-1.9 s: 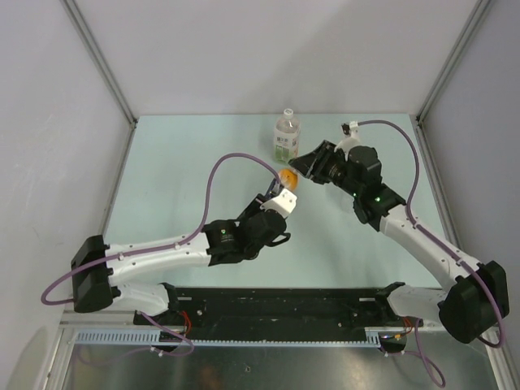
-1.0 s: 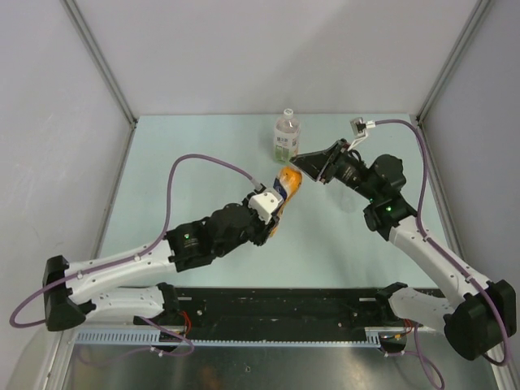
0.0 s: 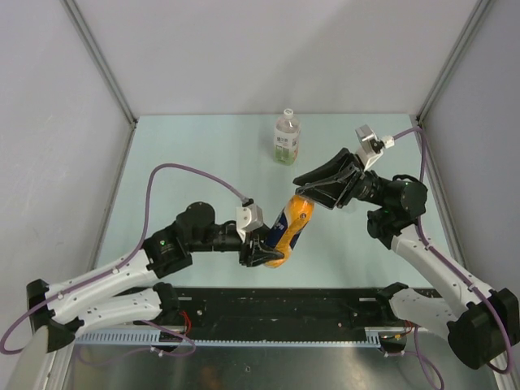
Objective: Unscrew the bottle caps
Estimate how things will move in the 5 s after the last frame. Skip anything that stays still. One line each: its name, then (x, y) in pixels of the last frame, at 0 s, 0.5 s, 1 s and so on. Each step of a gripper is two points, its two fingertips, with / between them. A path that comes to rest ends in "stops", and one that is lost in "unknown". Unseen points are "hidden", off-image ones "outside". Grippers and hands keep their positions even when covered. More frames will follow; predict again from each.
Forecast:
orange bottle with dark blue label: (290, 229) (292, 232) (280, 208) (272, 194) (273, 193) (274, 193) (274, 193) (276, 194) (279, 207) (282, 221) (284, 233)
white and blue bottle cap: (303, 192) (314, 202) (295, 181) (285, 169) (286, 169) (287, 169) (287, 169) (290, 168) (293, 172) (297, 182) (300, 193)
robot's left gripper: (282, 241)/(285, 256) (281, 240)/(284, 255) (263, 219)/(272, 229) (253, 211)/(265, 219) (251, 212)/(263, 220) (251, 211)/(263, 219) (253, 211)/(264, 219) (260, 212)/(271, 221) (267, 218)/(276, 229) (274, 237)/(279, 251) (279, 250)/(280, 265)
robot's right gripper: (297, 186)/(295, 178) (304, 167)/(308, 152) (289, 157)/(306, 154) (282, 161)/(300, 162) (285, 161)/(295, 163) (284, 164)/(289, 164) (285, 166)/(290, 166) (288, 164)/(292, 163) (290, 166)/(292, 163) (296, 182)/(295, 177) (298, 191)/(295, 186)

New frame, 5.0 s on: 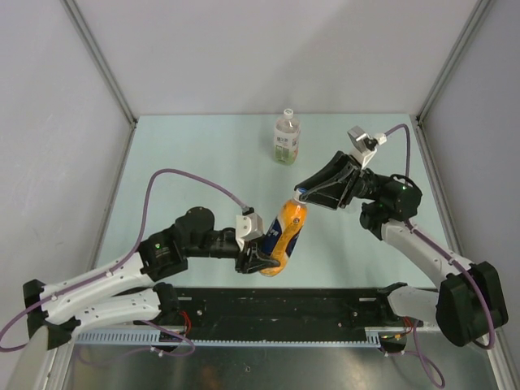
orange bottle with dark blue label: (284, 234) (288, 232) (290, 235) (283, 213) (271, 192) (267, 193) (269, 192) (268, 192) (268, 192) (271, 202) (275, 218)
white and blue bottle cap: (301, 194) (306, 196) (312, 207) (302, 184) (283, 167) (280, 166) (280, 164) (280, 164) (281, 164) (284, 170) (290, 182)
robot's left gripper: (279, 250)/(281, 265) (281, 245)/(283, 260) (281, 242)/(284, 257) (267, 224)/(275, 234) (252, 210)/(264, 217) (249, 207)/(261, 213) (250, 206)/(262, 212) (249, 206)/(261, 213) (251, 208)/(263, 214) (256, 214)/(267, 223) (266, 228)/(273, 240)
robot's right gripper: (299, 192)/(296, 186) (309, 192)/(301, 170) (314, 168)/(314, 155) (295, 162)/(307, 156) (282, 159)/(305, 160) (278, 161)/(297, 162) (276, 159)/(291, 161) (281, 159)/(285, 160) (279, 159)/(284, 159) (283, 166)/(287, 164) (286, 182)/(287, 177)

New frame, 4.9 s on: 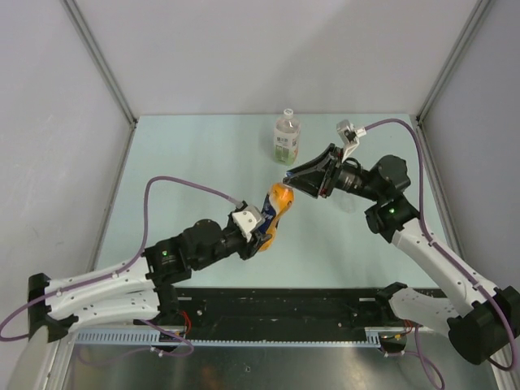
orange bottle with dark blue label: (274, 214) (279, 232) (281, 240) (283, 244) (281, 231) (278, 211) (273, 193) (269, 188) (268, 189) (273, 195) (285, 217)
white and blue bottle cap: (288, 177) (296, 198) (299, 210) (301, 215) (298, 201) (293, 179) (285, 163) (280, 161) (280, 161) (285, 165) (299, 180)
robot's left gripper: (264, 224)/(272, 235) (274, 242)/(277, 256) (276, 251)/(277, 265) (278, 250)/(278, 265) (275, 240)/(278, 254) (269, 221)/(277, 231) (258, 206)/(269, 213) (253, 203)/(265, 209) (253, 204)/(265, 210) (260, 210)/(271, 218) (277, 226)/(284, 238)
robot's right gripper: (285, 177)/(286, 172) (291, 200)/(290, 192) (293, 212)/(291, 203) (298, 215)/(293, 181) (304, 204)/(303, 169) (298, 165)/(310, 152) (281, 154)/(299, 151) (275, 155)/(287, 155) (278, 156)/(284, 156) (283, 160)/(287, 158) (295, 178)/(296, 171)

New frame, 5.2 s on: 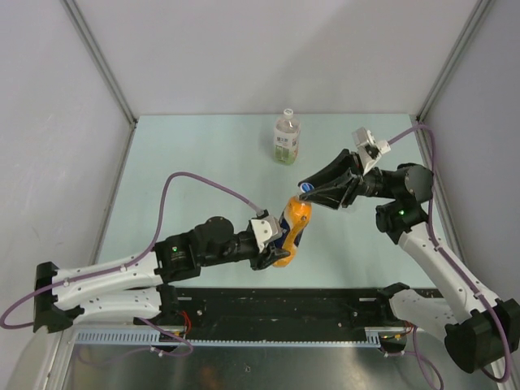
orange bottle with dark blue label: (292, 228) (294, 240) (297, 244) (293, 235) (273, 211) (238, 201) (237, 199) (242, 201) (242, 201) (245, 204) (259, 212)
white and blue bottle cap: (306, 188) (311, 196) (317, 181) (325, 165) (317, 166) (287, 181) (280, 200) (280, 215) (276, 209) (275, 205) hidden
robot's left gripper: (286, 240)/(290, 254) (289, 249)/(292, 263) (288, 248)/(291, 262) (285, 240)/(289, 254) (265, 220)/(272, 229) (237, 215)/(245, 219) (242, 215)/(248, 220) (243, 216)/(249, 221) (243, 216)/(250, 221) (246, 219)/(252, 225) (264, 230)/(269, 237)
robot's right gripper: (300, 193)/(298, 184) (303, 205)/(301, 195) (310, 180)/(311, 171) (317, 167)/(321, 160) (310, 166)/(314, 160) (284, 180)/(289, 177) (277, 203)/(282, 202) (279, 210)/(292, 207) (278, 200)/(300, 195) (282, 188)/(299, 182) (274, 186)/(287, 181)

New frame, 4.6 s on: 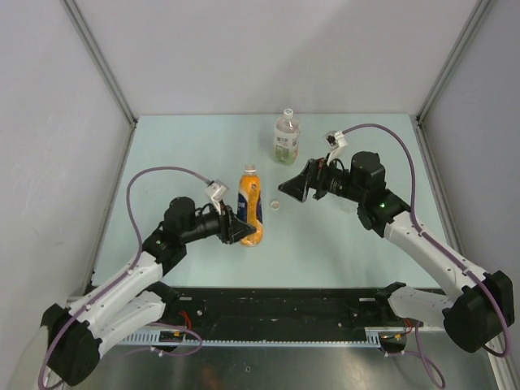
orange bottle with dark blue label: (250, 207) (262, 213) (270, 218) (271, 218) (276, 216) (275, 216) (270, 216) (263, 208) (255, 196) (249, 185) (247, 185)
robot's left gripper: (250, 223)/(256, 228) (265, 230)/(271, 237) (266, 232)/(271, 240) (263, 227)/(274, 243) (258, 218)/(272, 238) (246, 206)/(263, 227) (234, 202)/(253, 224) (229, 202)/(249, 224) (224, 200)/(245, 222) (218, 200)/(240, 222) (219, 200)/(240, 222)
robot's right gripper: (279, 186)/(295, 180) (274, 184)/(286, 180) (271, 179)/(273, 178) (273, 179)/(275, 178) (277, 179)/(280, 178) (268, 188)/(272, 183) (259, 198)/(263, 191) (255, 190)/(259, 183) (249, 176)/(253, 169) (245, 168)/(250, 163) (245, 169)/(251, 163)

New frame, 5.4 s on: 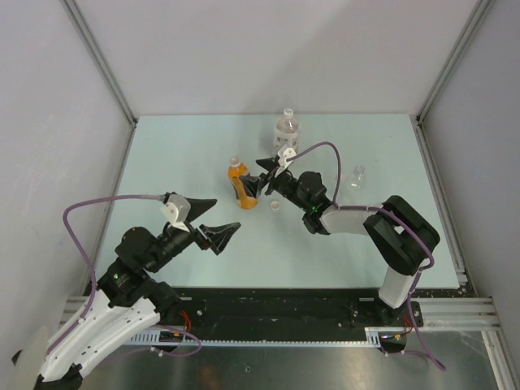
orange bottle with dark blue label: (241, 184) (220, 178) (224, 169) (233, 164) (241, 159) (237, 161) stops
robot's left gripper: (218, 200)/(240, 221) (220, 200)/(242, 221) (221, 201)/(243, 221) (230, 204)/(252, 221) (239, 222)/(262, 228) (237, 216)/(260, 220) (238, 212)/(260, 219) (240, 214)/(261, 222) (241, 214)/(262, 223) (240, 209)/(260, 219) (236, 203)/(256, 215)
robot's right gripper: (240, 176)/(255, 161) (241, 171)/(259, 154) (247, 173)/(267, 156) (275, 169)/(295, 163) (284, 175)/(303, 172) (286, 170)/(306, 165) (286, 134)/(310, 134) (272, 107)/(296, 108) (277, 113)/(288, 112) (285, 115)/(294, 114) (305, 114)/(313, 114)

